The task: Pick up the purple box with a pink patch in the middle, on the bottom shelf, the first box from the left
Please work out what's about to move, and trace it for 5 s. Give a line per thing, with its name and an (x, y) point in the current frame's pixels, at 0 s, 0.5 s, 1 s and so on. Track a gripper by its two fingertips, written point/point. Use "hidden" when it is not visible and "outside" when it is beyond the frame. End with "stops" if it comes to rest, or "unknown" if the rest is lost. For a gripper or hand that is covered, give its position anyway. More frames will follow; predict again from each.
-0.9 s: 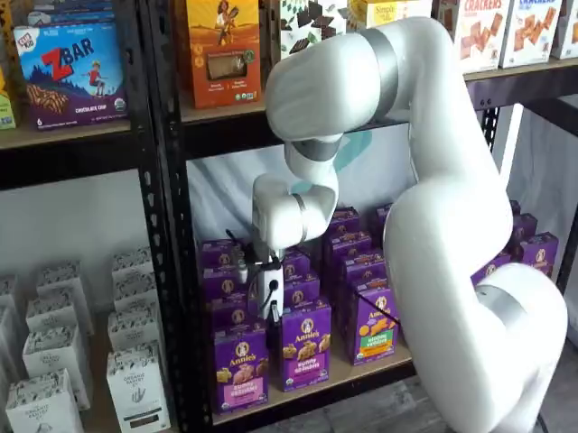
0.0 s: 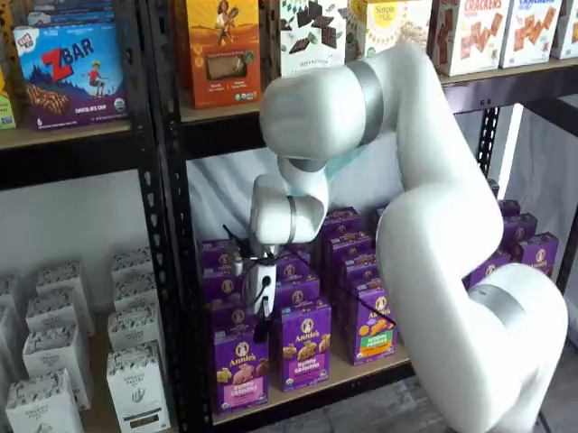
purple Annie's box with pink label: (240, 368) (240, 368) (240, 368) (240, 368) (240, 368) (240, 368) (240, 368) (241, 369) (244, 371) (252, 373) (263, 373)
robot gripper: (258, 342)/(251, 320) (256, 351)/(247, 329) (253, 362)/(246, 340) (252, 366)/(245, 345) (251, 366)/(246, 352) (253, 365)/(248, 354) (252, 362)/(248, 352) (253, 359)/(249, 349) (256, 358)/(251, 347) (264, 357)/(259, 347) (274, 356)/(270, 345)

